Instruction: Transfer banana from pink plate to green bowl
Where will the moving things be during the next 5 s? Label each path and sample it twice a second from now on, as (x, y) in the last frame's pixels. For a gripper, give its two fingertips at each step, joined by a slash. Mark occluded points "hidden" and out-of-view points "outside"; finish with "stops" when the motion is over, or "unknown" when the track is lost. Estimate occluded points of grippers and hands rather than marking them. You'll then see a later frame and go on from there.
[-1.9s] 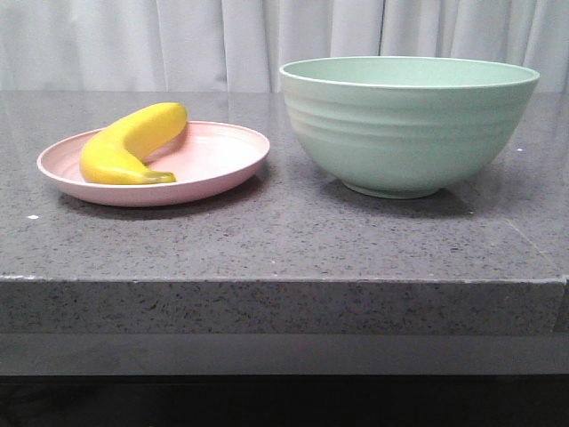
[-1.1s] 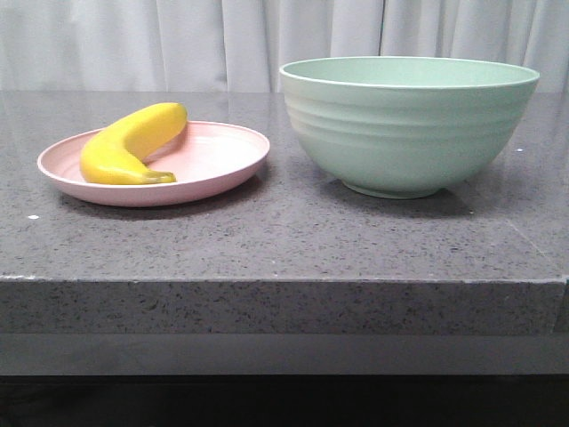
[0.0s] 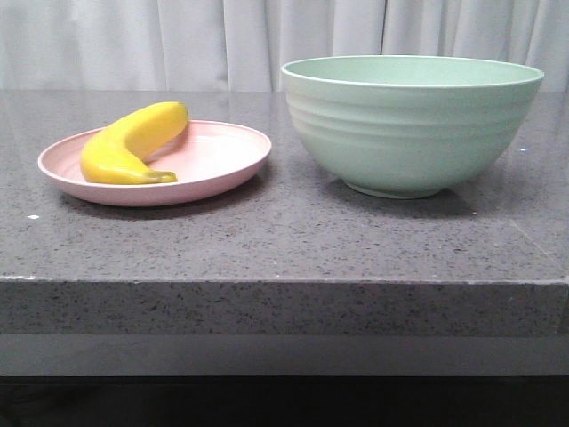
yellow banana: (132, 142) (132, 142) (132, 142) (132, 142) (132, 142) (132, 142) (130, 142) (133, 98) (166, 20) (241, 6) (271, 0)
left gripper: outside outside outside outside (20, 95)/(77, 97) (62, 149)/(148, 152) (80, 160)/(154, 165) (88, 107)/(155, 114) (100, 34)/(169, 37) outside outside

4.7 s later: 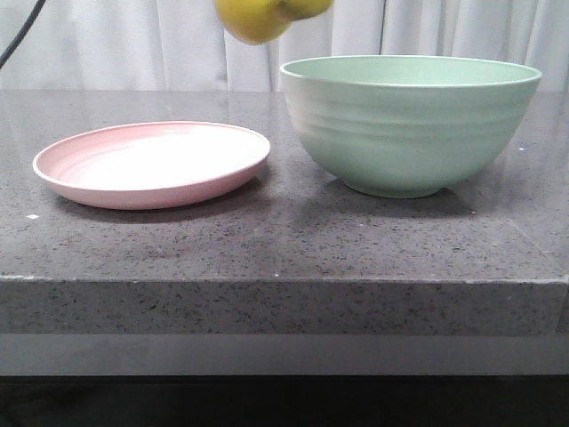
yellow banana: (271, 0) (271, 0) (271, 0) (282, 15) (314, 29) (360, 13) (391, 44) (379, 99) stops
right gripper: outside outside outside outside outside outside outside (344, 51)/(384, 45) (342, 46)/(386, 42) (344, 24)/(389, 22) outside

